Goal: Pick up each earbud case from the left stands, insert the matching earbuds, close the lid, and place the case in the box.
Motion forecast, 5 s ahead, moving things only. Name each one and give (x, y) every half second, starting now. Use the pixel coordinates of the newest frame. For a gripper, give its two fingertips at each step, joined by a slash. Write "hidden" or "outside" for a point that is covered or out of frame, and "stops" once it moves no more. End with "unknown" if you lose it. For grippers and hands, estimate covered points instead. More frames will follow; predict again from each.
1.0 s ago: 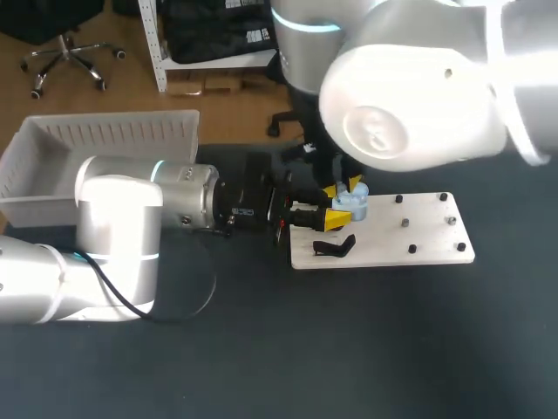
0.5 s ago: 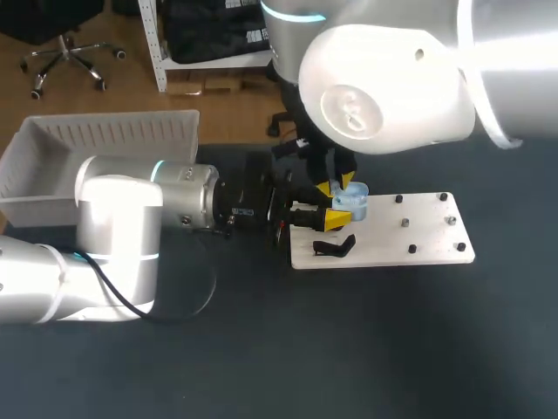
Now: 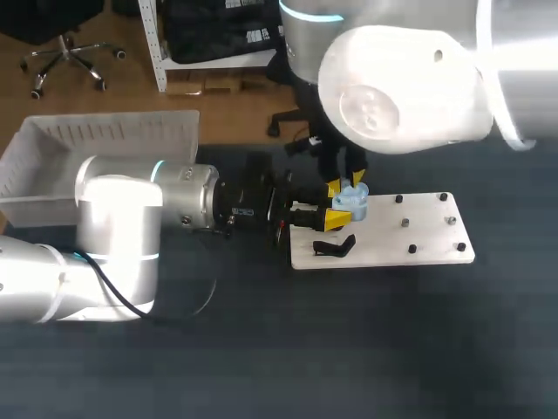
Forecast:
light blue earbud case: (350, 203) (350, 203) (350, 203) (350, 203) (350, 203) (350, 203) (350, 203) (350, 203) (350, 203) (350, 204) (334, 195)
light blue earbud: (346, 186) (345, 189) (345, 193) (344, 192) (344, 193) (343, 194) (343, 195) (343, 197) (343, 198) hidden hidden
robot's right gripper: (342, 188)/(352, 184) (341, 193)/(351, 189) (341, 198)/(351, 194) (340, 197)/(350, 194) (340, 197)/(350, 194) (339, 198)/(349, 195) (337, 201)/(351, 195) (326, 186)/(379, 169) (362, 168)/(421, 167) (359, 188)/(418, 185) (374, 166)/(436, 168)

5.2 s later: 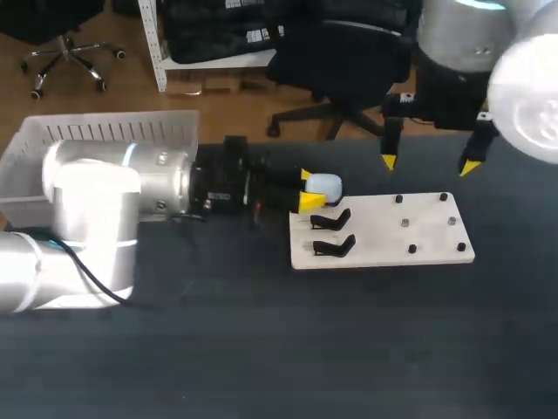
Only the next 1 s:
light blue earbud case: (323, 189) (231, 157) (138, 126)
robot's left gripper: (323, 185)/(323, 196) (197, 127)/(200, 138) (134, 125)/(140, 133)

